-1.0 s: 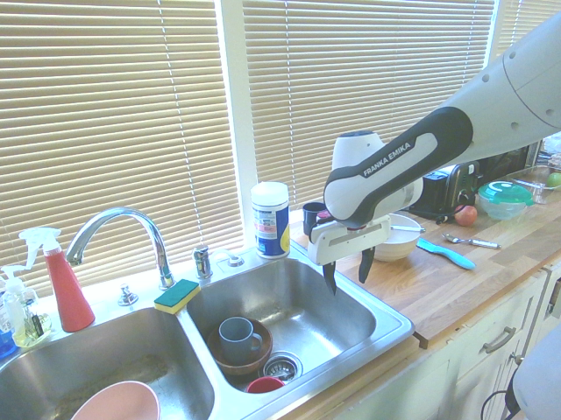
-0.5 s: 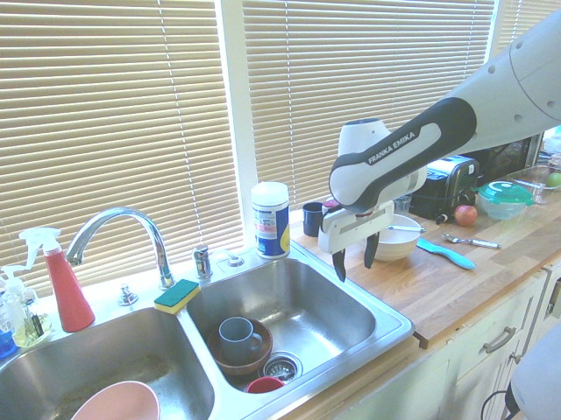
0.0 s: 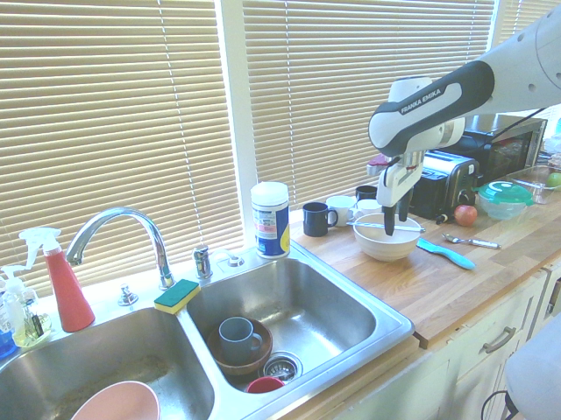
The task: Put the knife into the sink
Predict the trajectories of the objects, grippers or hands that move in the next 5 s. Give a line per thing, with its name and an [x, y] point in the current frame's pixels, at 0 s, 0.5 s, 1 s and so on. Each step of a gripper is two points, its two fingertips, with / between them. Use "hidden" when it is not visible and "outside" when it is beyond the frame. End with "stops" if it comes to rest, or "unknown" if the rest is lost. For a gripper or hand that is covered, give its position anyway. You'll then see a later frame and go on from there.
silver table knife: [387, 227] [387, 227] [387, 227] [387, 227] [387, 227] [387, 221] [381, 219] [340, 246] [300, 273] [280, 303] [287, 326]
robot gripper: [389, 235]/[402, 221] [400, 237]/[411, 224] [401, 241]/[411, 228] [395, 241]/[405, 228] [399, 237]/[404, 230] [398, 232]/[403, 225] [391, 231]/[397, 225] [347, 260]/[354, 255] [303, 289]/[311, 284] [281, 318]/[290, 314] [289, 339]/[297, 335]

